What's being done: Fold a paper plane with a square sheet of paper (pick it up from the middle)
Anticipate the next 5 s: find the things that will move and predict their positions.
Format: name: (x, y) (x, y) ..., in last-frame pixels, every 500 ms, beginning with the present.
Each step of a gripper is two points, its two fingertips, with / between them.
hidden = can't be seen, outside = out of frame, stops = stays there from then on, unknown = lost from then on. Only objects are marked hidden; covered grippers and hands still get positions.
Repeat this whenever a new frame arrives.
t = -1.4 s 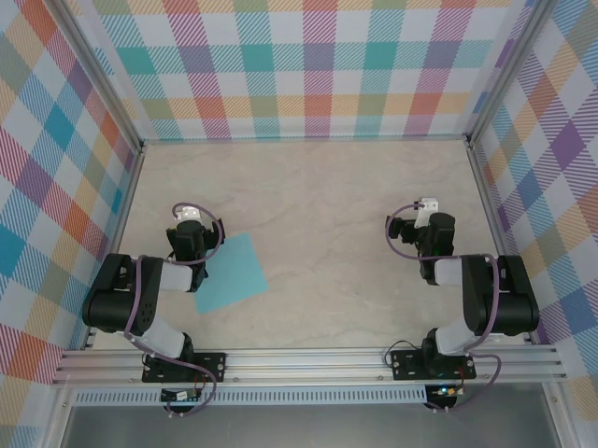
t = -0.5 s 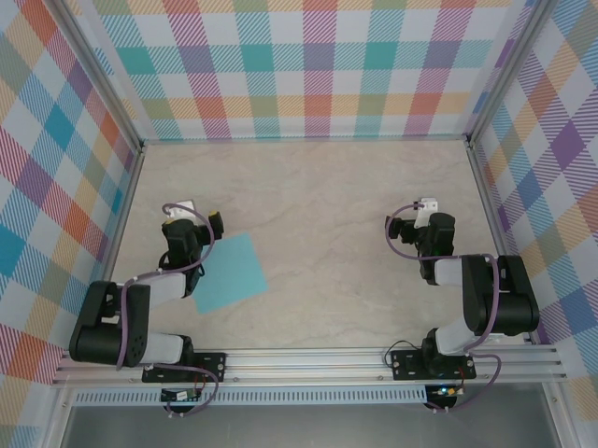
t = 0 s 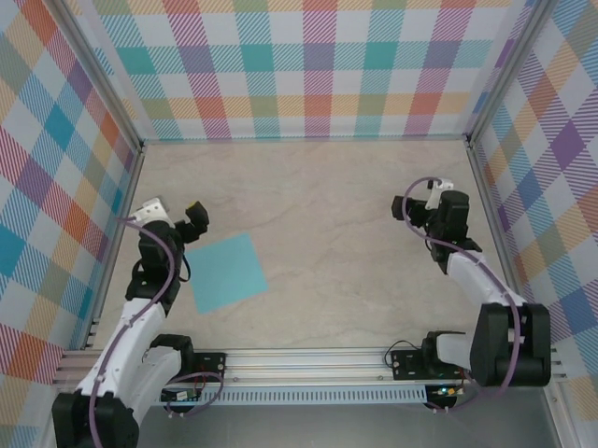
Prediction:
light blue paper sheet: (225, 272) (225, 272) (225, 272) (225, 272) (256, 264) (277, 259) (277, 259) (278, 259) (286, 261) (297, 262) (308, 264)
robot's left gripper: (162, 218)/(194, 204) (184, 246)/(212, 230) (217, 263)/(236, 248) (225, 262)/(245, 249) (251, 258)/(269, 247) (273, 236)/(294, 223) (220, 264)/(243, 247) (218, 271)/(242, 255) (233, 270)/(255, 255) (242, 273)/(264, 260) (248, 275)/(271, 262)
robot's right gripper: (399, 199)/(430, 203) (380, 214)/(400, 227) (364, 224)/(380, 238) (345, 234)/(362, 248) (347, 238)/(366, 253) (341, 244)/(358, 255) (290, 249)/(308, 255) (280, 256)/(298, 262) (307, 262)/(326, 264) (298, 251)/(316, 255) (307, 258)/(327, 258)

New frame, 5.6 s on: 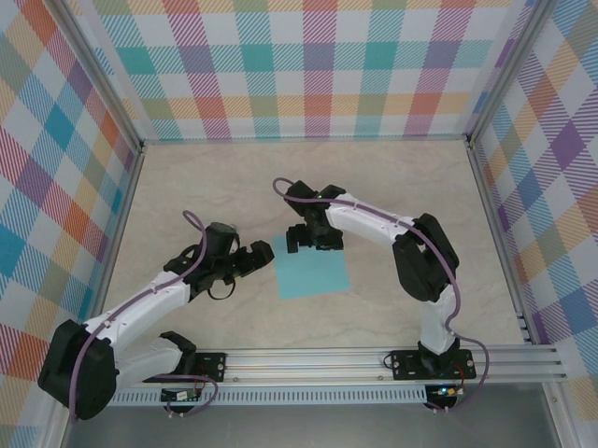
light blue paper sheet: (310, 264) (310, 264) (310, 264) (310, 264) (311, 264) (312, 263) (294, 250) (296, 253) (300, 256) (305, 259) (309, 260)
robot's left gripper: (246, 268)/(270, 255) (242, 270)/(268, 256) (242, 271)/(268, 257) (243, 271)/(268, 257) (243, 272)/(268, 258) (240, 274)/(266, 260) (249, 272)/(271, 255) (265, 272)/(282, 257) (272, 273)/(289, 259) (275, 271)/(291, 258) (286, 267)/(297, 256)
robot's right gripper: (297, 249)/(328, 247) (295, 257)/(327, 255) (294, 261)/(326, 258) (295, 262)/(324, 259) (295, 261)/(323, 258) (304, 257)/(316, 256) (294, 244)/(302, 247) (296, 247)/(306, 252) (301, 249)/(315, 255) (305, 253)/(322, 260) (312, 251)/(329, 259)

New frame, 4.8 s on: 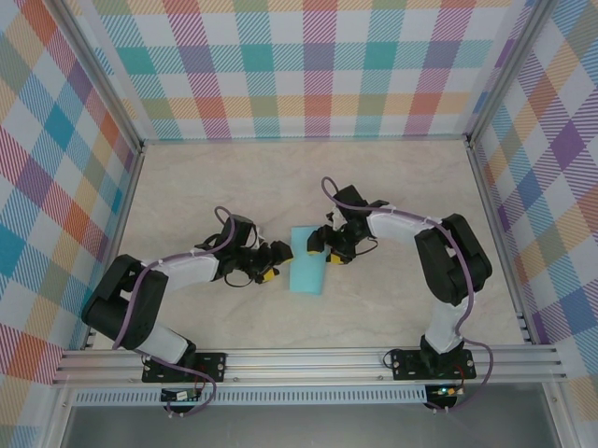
light blue paper sheet: (308, 260) (311, 259) (315, 258) stops
robot's left gripper: (279, 271)/(293, 259) (296, 264)/(304, 257) (305, 258)/(305, 258) (317, 255)/(318, 254) (315, 254)/(318, 252) (287, 249)/(299, 242) (267, 252)/(281, 243) stops
robot's right gripper: (310, 252)/(327, 259) (315, 250)/(331, 258) (320, 248)/(337, 258) (329, 248)/(343, 258) (328, 250)/(341, 258) (323, 247)/(338, 255) (323, 256)/(341, 261) (321, 255)/(340, 261) stops

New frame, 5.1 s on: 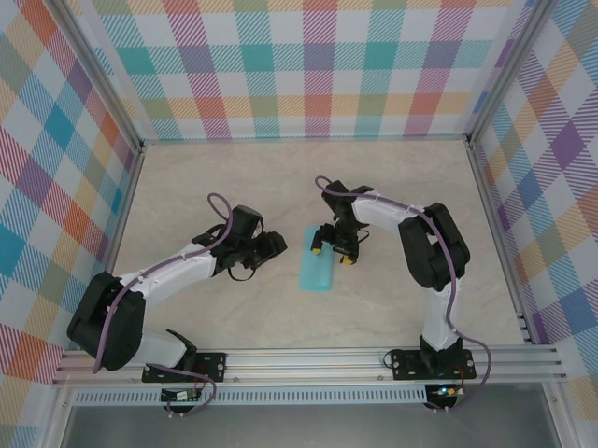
robot's left gripper: (269, 255)/(282, 247) (269, 256)/(282, 248) (268, 259)/(281, 251) (268, 259)/(281, 251) (278, 257)/(289, 251) (286, 256)/(291, 253) (303, 254)/(303, 254) (307, 256)/(307, 256) stops
robot's right gripper: (317, 254)/(340, 262) (318, 255)/(341, 262) (319, 255)/(341, 262) (319, 255)/(341, 262) (319, 256)/(341, 263) (319, 256)/(342, 263) (319, 256)/(342, 263) (319, 256)/(342, 263) (318, 254)/(341, 262) (326, 237)/(333, 240) (323, 250)/(324, 251)

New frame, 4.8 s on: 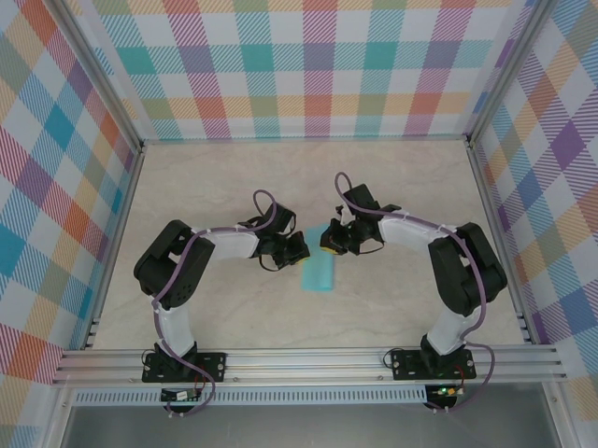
robot's right gripper: (321, 247)/(323, 247) (329, 257)/(331, 258) (329, 260)/(332, 261) (327, 266)/(328, 266) (326, 262)/(327, 262) (327, 277)/(328, 278) (325, 273)/(325, 273) (328, 287)/(328, 287) (329, 288)/(330, 289) (332, 285)/(333, 285) (329, 256)/(329, 256)

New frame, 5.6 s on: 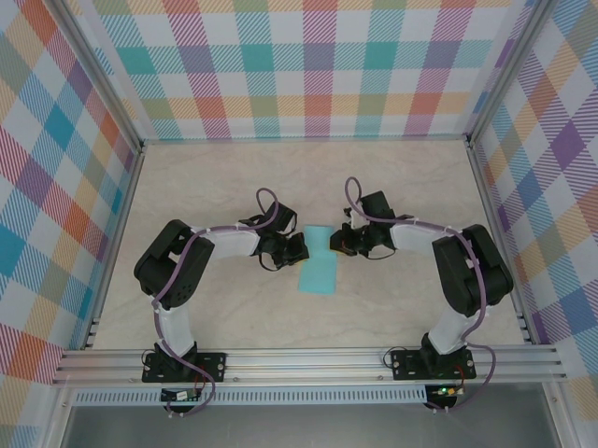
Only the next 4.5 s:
robot's right gripper: (329, 248)/(330, 248) (330, 251)/(331, 252) (329, 241)/(330, 241) (330, 242)/(330, 242) (330, 231)/(330, 231) (330, 234)/(330, 234) (333, 227)/(334, 228) (335, 231)/(335, 232) (333, 228)/(334, 228) (327, 282)/(328, 283)

